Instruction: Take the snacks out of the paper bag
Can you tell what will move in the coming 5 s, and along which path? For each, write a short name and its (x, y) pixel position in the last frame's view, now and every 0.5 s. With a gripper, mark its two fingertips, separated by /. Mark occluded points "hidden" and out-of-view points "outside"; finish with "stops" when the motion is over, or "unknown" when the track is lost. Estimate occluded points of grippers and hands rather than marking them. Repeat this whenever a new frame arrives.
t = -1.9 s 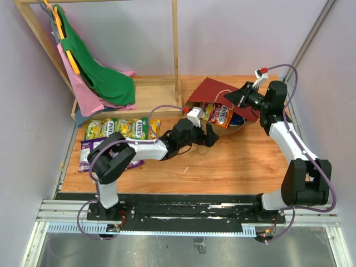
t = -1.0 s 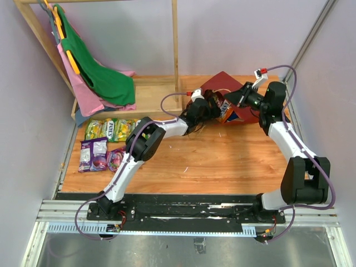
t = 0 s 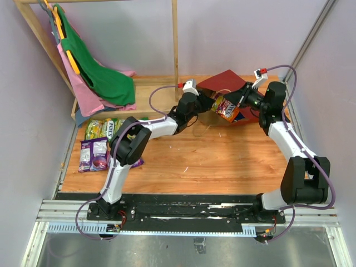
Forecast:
orange Fox's candy packet: (224, 107) (224, 107) (224, 107) (225, 108) (222, 109) (221, 112) (221, 113) (221, 113) (212, 116) (197, 128) (187, 151)
robot's left gripper: (208, 101)/(214, 100) (206, 109)/(218, 106) (209, 107)/(220, 103) (215, 106)/(215, 106) (206, 106)/(206, 106) (199, 102)/(206, 102) (199, 115)/(211, 115) (203, 114)/(209, 114) (200, 115)/(201, 115) (188, 124)/(189, 124) (179, 149)/(179, 150)

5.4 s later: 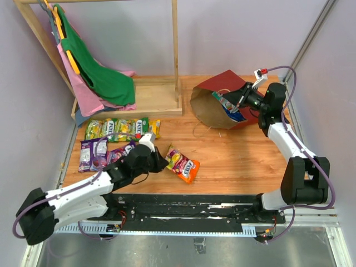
orange Fox's candy packet: (182, 164) (166, 161) (160, 159) (162, 157) (165, 155) (165, 154) stops
robot's left gripper: (168, 162)/(168, 162) (146, 164)/(146, 164) (145, 165)/(145, 165) (147, 165)/(151, 162) (151, 156)/(153, 156) (153, 152)/(153, 152) (155, 154)/(155, 154) (148, 156)/(149, 156) (145, 164)/(151, 161) (145, 165)/(152, 162) (145, 164)/(149, 162)
robot's right gripper: (223, 95)/(223, 95) (221, 95)/(221, 95) (219, 96)/(219, 96) (219, 96)/(219, 96) (218, 97)/(219, 97) (217, 97)/(218, 97) (217, 98)/(218, 98) (217, 98)/(218, 98) (213, 98)/(220, 98) (234, 87)/(252, 91) (189, 127)/(205, 120)

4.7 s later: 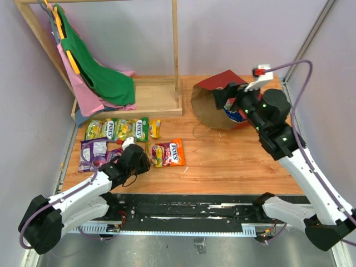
robot's left gripper: (145, 166)/(149, 164) (143, 156)/(147, 154) (147, 159)/(150, 157) (149, 157)/(149, 157) (148, 157)/(148, 157) (148, 158)/(148, 158) (145, 157)/(145, 157) (146, 161)/(156, 156) (152, 160)/(158, 157) (157, 160)/(157, 160) (153, 159)/(153, 159)
robot's right gripper: (213, 90)/(233, 87) (188, 150)/(202, 145) (184, 155)/(194, 153) (181, 156)/(190, 155) (180, 158)/(185, 158) (181, 159)/(181, 159) (186, 156)/(187, 156) stops

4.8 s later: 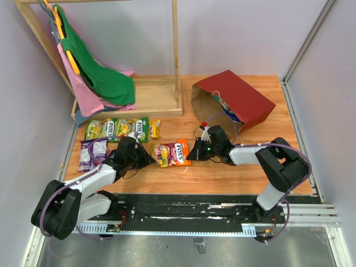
robot's left gripper: (154, 160)/(154, 160) (155, 160)/(155, 160) (154, 163)/(158, 162) (152, 169)/(159, 164) (154, 170)/(159, 165) (159, 170)/(159, 170) (156, 171)/(160, 167) (159, 171)/(162, 167) (164, 170)/(164, 170) (160, 168)/(160, 167) (158, 172)/(158, 172)

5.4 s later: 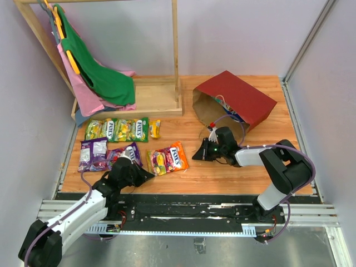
robot's left gripper: (153, 175)/(153, 175) (153, 175)/(153, 175) (153, 175)/(153, 175) (152, 175)/(152, 175) (152, 173)/(152, 173) (153, 174)/(153, 174) (153, 176)/(153, 175) (153, 175)/(153, 175) (151, 174)/(151, 174) (148, 170)/(149, 169) (143, 172)/(146, 169)
robot's right gripper: (193, 158)/(193, 158) (185, 160)/(192, 160) (178, 162)/(182, 162) (181, 162)/(181, 162) (189, 160)/(189, 160) (194, 158)/(195, 158) (171, 155)/(174, 153) (164, 164)/(165, 164) (173, 157)/(173, 157) stops

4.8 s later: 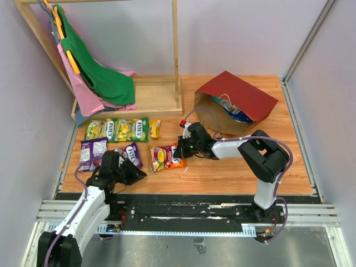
orange Fox's candy packet: (167, 157) (163, 156) (160, 156) (161, 156) (160, 156) (161, 156) (161, 156) (157, 153) stops
robot's left gripper: (143, 177)/(146, 174) (141, 152)/(145, 149) (140, 148)/(146, 144) (162, 133)/(168, 130) (156, 155)/(163, 152) (145, 157)/(151, 154) (156, 150)/(162, 148) (152, 156)/(161, 150) (144, 155)/(154, 150) (158, 136)/(170, 135) (190, 101)/(204, 105)
robot's right gripper: (175, 156)/(175, 156) (171, 156)/(171, 156) (167, 154)/(176, 154) (212, 112)/(231, 112) (217, 116)/(235, 117) (214, 119)/(231, 120) (214, 120)/(230, 121) (212, 124)/(227, 125) (212, 125)/(228, 125) (207, 112)/(228, 107) (231, 100)/(254, 100)

